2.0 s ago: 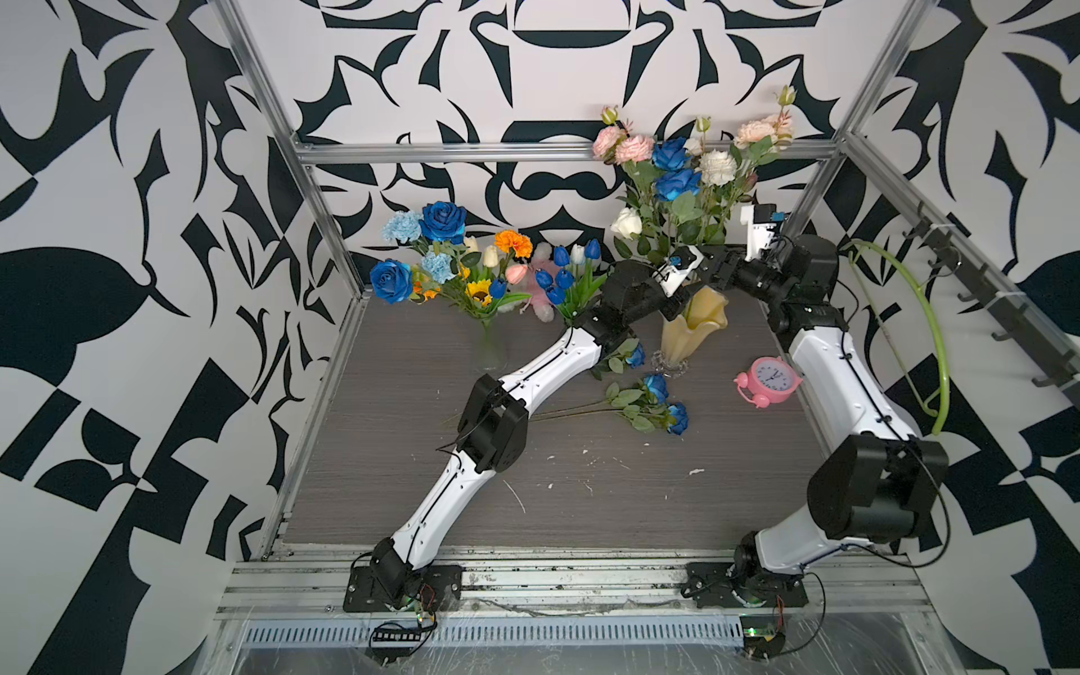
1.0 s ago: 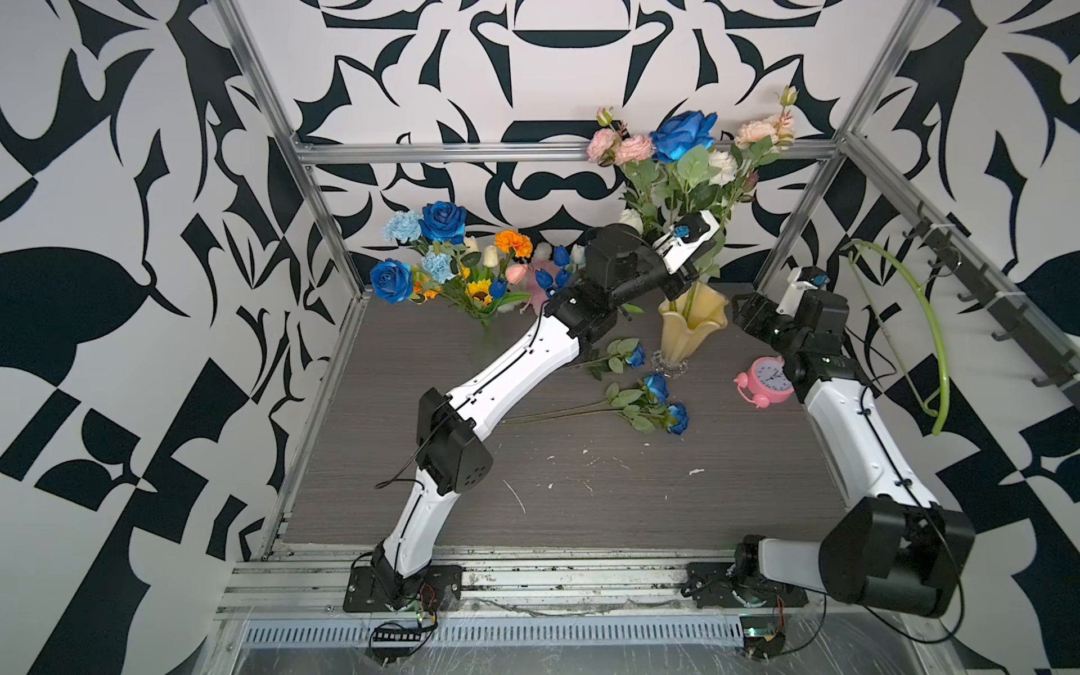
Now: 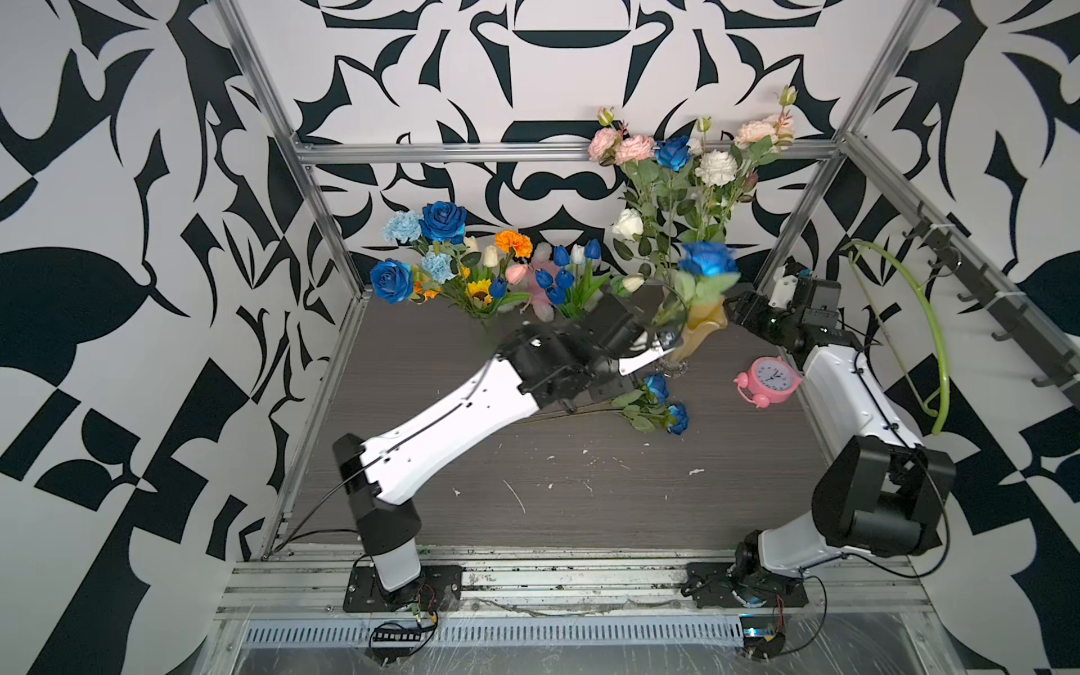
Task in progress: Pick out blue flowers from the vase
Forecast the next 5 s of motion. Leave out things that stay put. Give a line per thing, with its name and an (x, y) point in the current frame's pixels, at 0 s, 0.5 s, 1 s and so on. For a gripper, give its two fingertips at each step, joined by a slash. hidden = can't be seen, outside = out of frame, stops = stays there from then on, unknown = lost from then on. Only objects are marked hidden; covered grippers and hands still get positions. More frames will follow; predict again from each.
blue rose: (668, 321) (640, 383) (621, 380) (602, 378) stops
left gripper: (638, 361)/(641, 366) (618, 402)/(621, 407) (604, 391)/(607, 397) (613, 379)/(623, 391) (646, 343)/(657, 357) (645, 307)/(658, 323) (618, 315)/(632, 331) (602, 324)/(617, 341) stops
right gripper: (727, 300)/(731, 316) (726, 302)/(729, 317) (726, 300)/(729, 316) (726, 300)/(729, 316) (725, 292)/(728, 309) (709, 269)/(712, 288) (680, 244)/(683, 262) (675, 223)/(676, 243) (679, 221)/(681, 241) (670, 231)/(671, 247) (667, 223)/(668, 233)

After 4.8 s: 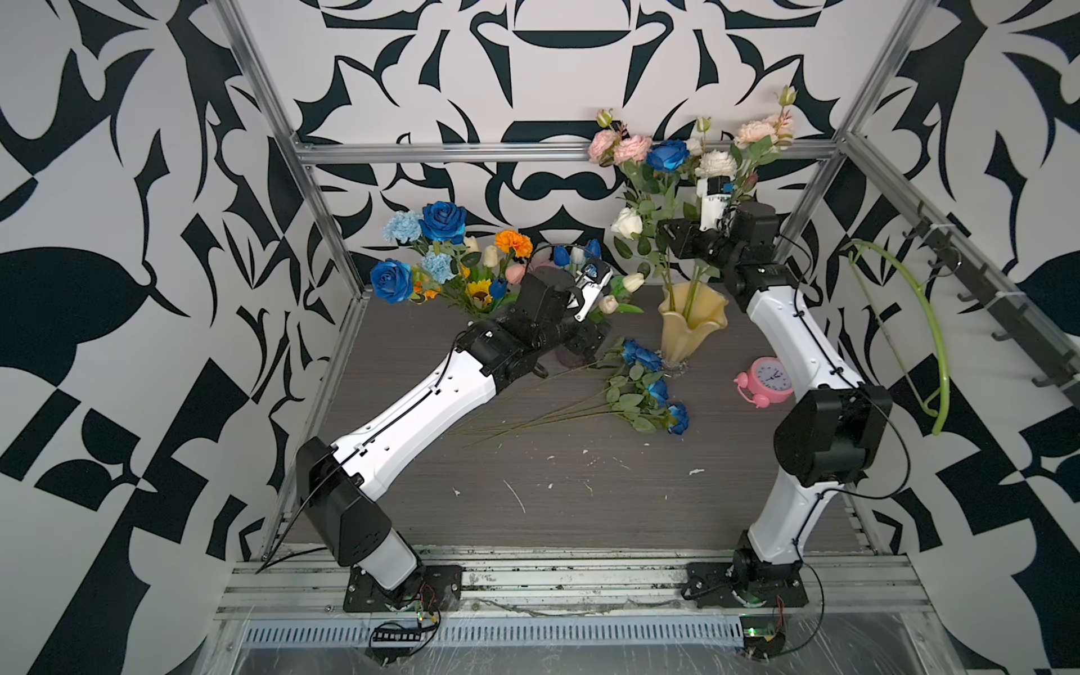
blue rose: (672, 216) (687, 199) (702, 188) (716, 184) (719, 182) (721, 181) (708, 197) (654, 326) (624, 387) (618, 398) (618, 402)
left gripper: (594, 327)/(607, 344) (596, 323)/(611, 339) (614, 308)/(629, 323) (654, 278)/(670, 290) (683, 241)/(702, 250) (697, 226)/(704, 233) (670, 244)/(676, 248) (616, 351)/(620, 355) (597, 399)/(601, 404) (599, 406)/(602, 411) (601, 406)/(605, 413)
right gripper: (661, 228)/(663, 240) (674, 215)/(676, 224) (685, 207)/(687, 213) (694, 204)/(695, 211) (694, 206)/(695, 213) (694, 206)/(697, 218) (727, 220)/(735, 250) (735, 252)/(738, 283) (697, 280)/(698, 308) (672, 287)/(675, 312) (658, 288)/(661, 312)

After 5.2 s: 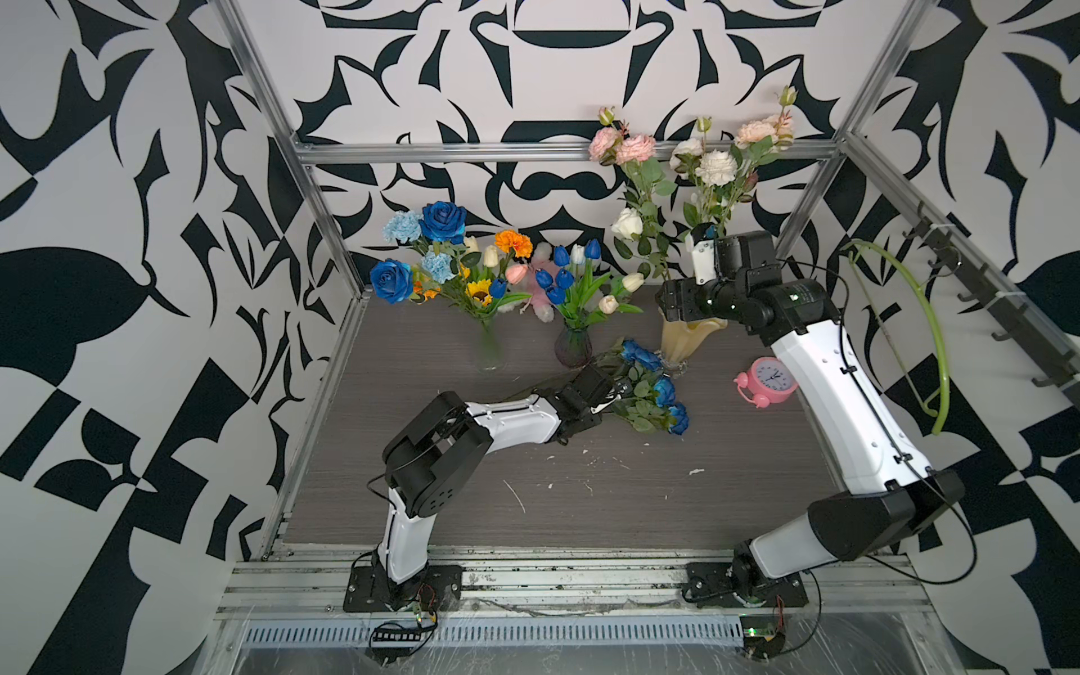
left gripper: (597, 403)/(604, 415) (596, 395)/(606, 408) (572, 366)/(586, 378) (567, 355)/(576, 370) (561, 343)/(567, 363) (564, 336)/(569, 356) (569, 330)/(574, 350) (574, 324)/(579, 344) (571, 322)/(576, 342) stops
right gripper: (656, 287)/(660, 310) (655, 282)/(658, 305) (609, 280)/(616, 302) (592, 282)/(599, 302) (574, 285)/(582, 302) (570, 284)/(578, 301) (569, 283)/(578, 300) (569, 282)/(577, 299) (567, 282)/(576, 299) (563, 279)/(571, 296) (560, 273)/(569, 290)

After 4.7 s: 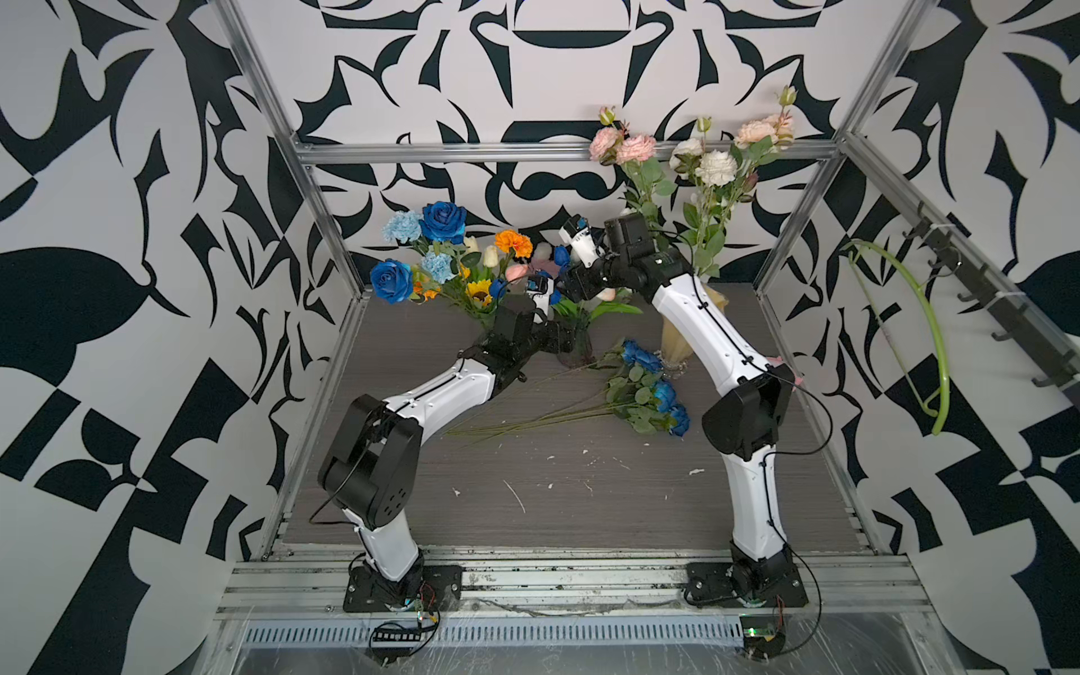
blue tulip: (565, 304) (568, 305) (569, 305) (569, 305) (569, 305) (569, 304) (570, 297) (570, 290) (569, 297) (555, 295) (540, 302)
left gripper: (567, 326)/(572, 346) (566, 330)/(571, 349) (564, 330)/(569, 348) (566, 323)/(571, 342) (568, 315)/(573, 333) (568, 315)/(572, 326) (568, 312)/(571, 317) (567, 307)/(570, 312) (566, 310)/(569, 315) (554, 304)/(557, 309) (539, 309)/(542, 314)
right gripper: (560, 277)/(569, 294) (560, 271)/(569, 288) (565, 256)/(573, 276) (585, 258)/(593, 279) (640, 271)/(645, 293) (705, 284)/(706, 304) (708, 294)/(710, 312) (707, 297)/(709, 314) stops

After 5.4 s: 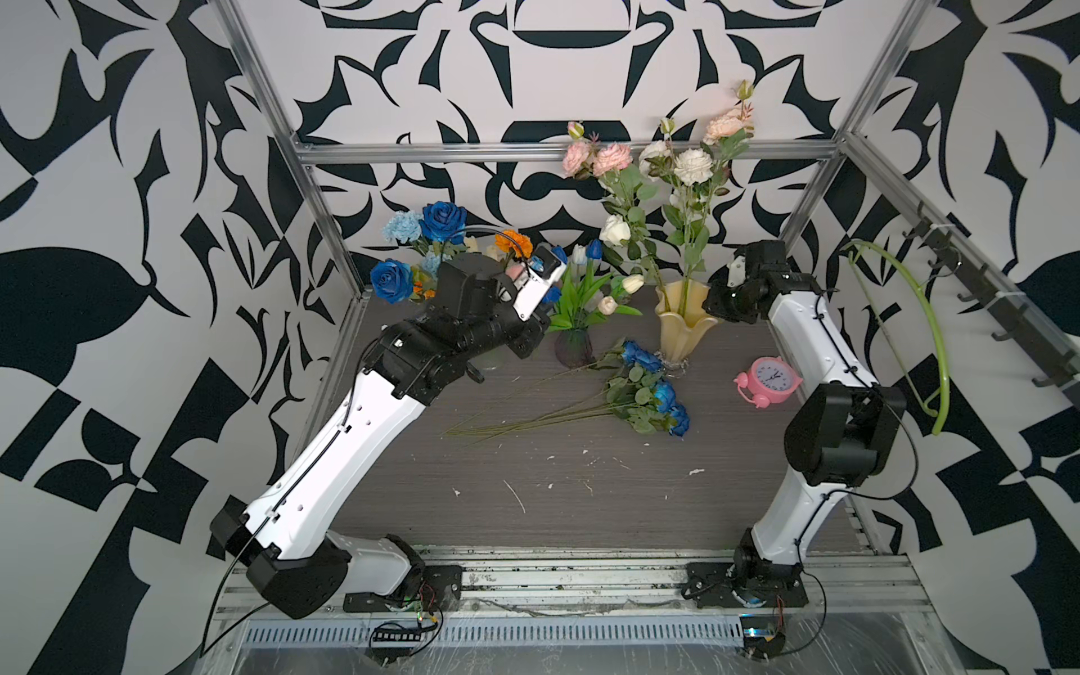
blue tulip: (532, 331) (569, 380) (569, 401) hidden hidden hidden hidden hidden hidden hidden hidden
yellow fluted vase: (683, 321) (683, 314) (685, 311) (691, 299) (699, 285) (699, 285) (700, 285) (701, 285) (706, 286) (714, 287) (716, 287)
left gripper: (525, 339)/(528, 344) (555, 395)/(559, 400) (564, 407)/(568, 412) (571, 408)/(575, 413) stops
right gripper: (704, 300)/(705, 307) (705, 297)/(707, 304) (707, 294)/(709, 301) (711, 286)/(713, 293) (718, 278)/(719, 285) (719, 279)/(721, 286) stops

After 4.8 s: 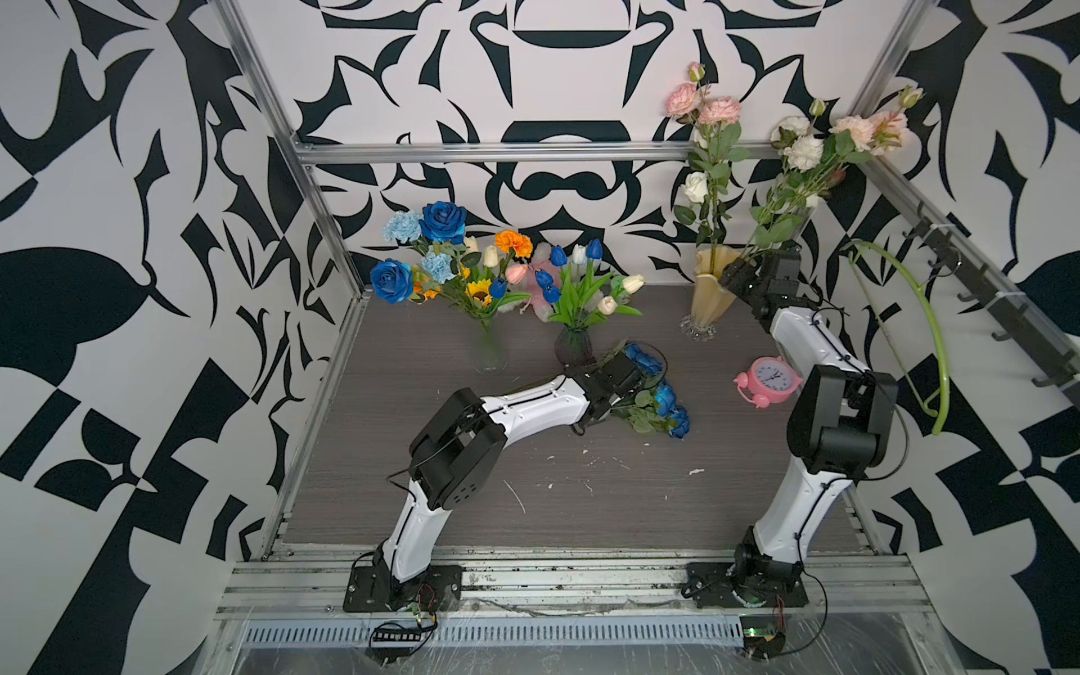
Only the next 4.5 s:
left gripper: (577, 405)/(580, 410) (575, 403)/(583, 414) (579, 395)/(590, 408) (576, 371)/(588, 384) (559, 342)/(572, 354) (555, 339)/(569, 351) (555, 334)/(569, 346) (557, 329)/(570, 341) stops
right gripper: (721, 273)/(726, 289) (721, 282)/(726, 298) (704, 297)/(708, 315) (670, 312)/(674, 331) (623, 327)/(628, 345) (604, 321)/(609, 337) (599, 319)/(604, 336) (593, 319)/(598, 336) (591, 311)/(596, 328) (586, 310)/(591, 327)

